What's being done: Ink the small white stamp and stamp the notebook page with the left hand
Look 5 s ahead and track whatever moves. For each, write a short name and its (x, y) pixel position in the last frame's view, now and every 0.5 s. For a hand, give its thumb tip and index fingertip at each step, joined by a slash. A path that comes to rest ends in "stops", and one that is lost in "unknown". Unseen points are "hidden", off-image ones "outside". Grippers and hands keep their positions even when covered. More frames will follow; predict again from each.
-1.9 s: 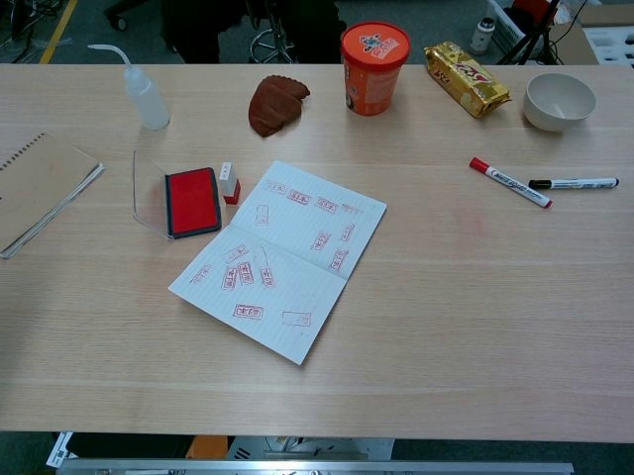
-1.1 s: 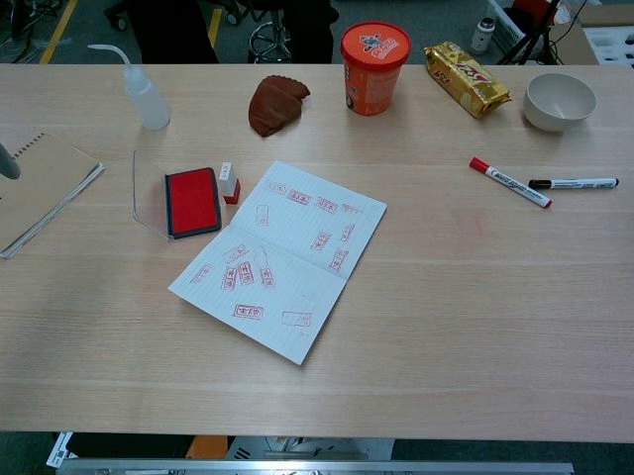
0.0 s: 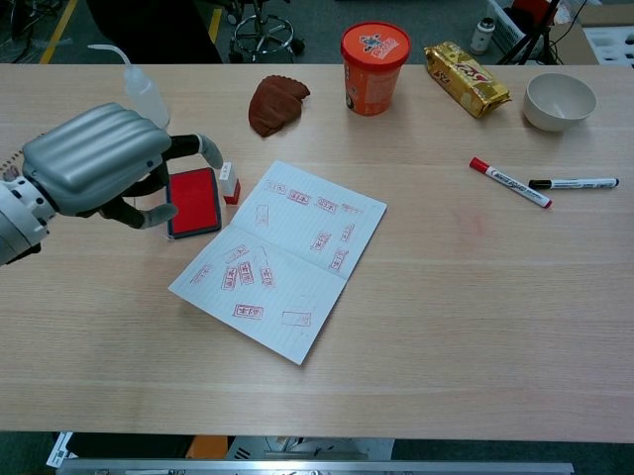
left robot hand: (174, 209)/(219, 165) (210, 199)/(252, 158) (228, 186)/(266, 150) (227, 180)/(257, 152) (225, 177)/(247, 157) (227, 180)/(246, 165) (230, 179)/(251, 168) (226, 179)/(248, 166) (222, 177)/(241, 165) (221, 177)/(237, 167) (217, 184)/(232, 172)

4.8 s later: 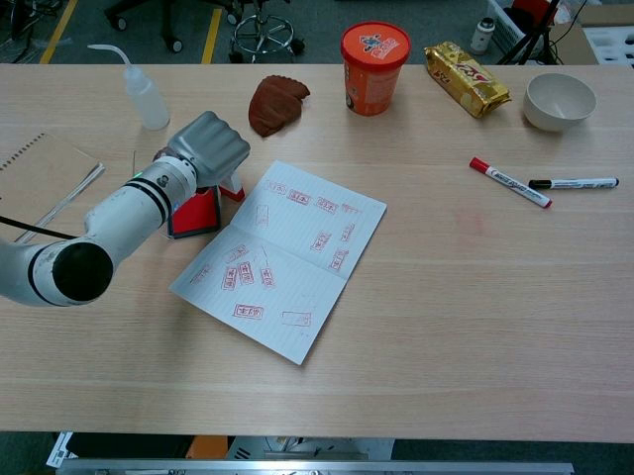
small white stamp with red base: (230, 181) (228, 185) (228, 187) (228, 188) (228, 189) (228, 188) (225, 180) (207, 173) (186, 175) stops
left robot hand: (218, 182)/(233, 171) (216, 186)/(232, 174) (220, 190)/(236, 179) (221, 191)/(237, 181) (221, 191)/(237, 182) (220, 189)/(236, 181) (216, 179)/(232, 172) (198, 172)/(213, 165) (176, 175)/(192, 167) stops

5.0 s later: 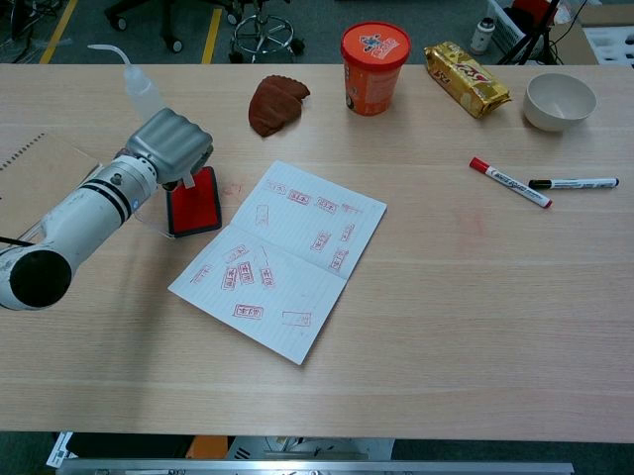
small white stamp with red base: (187, 178) (215, 188) (262, 235) (279, 254) (283, 255) (282, 259) (281, 257) (280, 256) (273, 224) (256, 212) (267, 224)
left robot hand: (177, 179)/(193, 171) (205, 188)/(221, 181) (252, 232)/(268, 226) (270, 252)/(287, 246) (274, 252)/(290, 246) (273, 256)/(289, 250) (272, 254)/(288, 248) (271, 253)/(287, 248) (263, 220)/(281, 215) (246, 209)/(263, 204) (258, 221)/(273, 216)

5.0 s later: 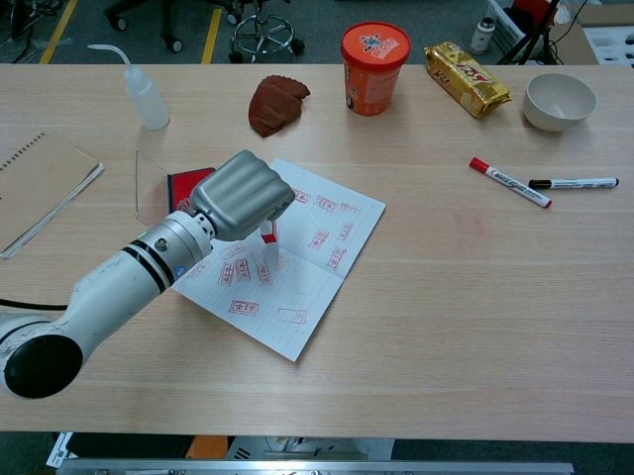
small white stamp with red base: (267, 224) (252, 215) (239, 222) (233, 224) (229, 229) (229, 228) (228, 225) (204, 215) (188, 227) (172, 237) (163, 241)
left robot hand: (258, 221)/(273, 216) (242, 213)/(259, 208) (229, 220)/(245, 215) (223, 222)/(239, 217) (219, 227)/(236, 221) (218, 226)/(235, 221) (217, 224)/(234, 218) (193, 215)/(210, 208) (177, 227)/(195, 220) (161, 237)/(178, 230) (151, 241)/(168, 234)

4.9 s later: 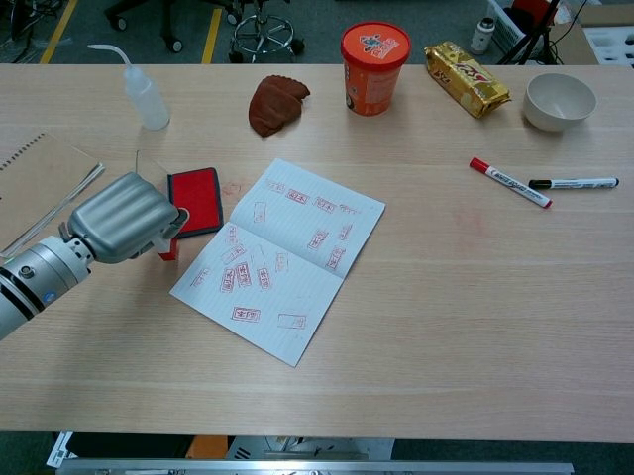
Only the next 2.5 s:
small white stamp with red base: (164, 240) (155, 244) (151, 248) stops
left robot hand: (153, 240)/(169, 234) (143, 244)/(160, 236) (139, 248)/(157, 239) (134, 247)/(157, 232) (110, 226)/(133, 204) outside

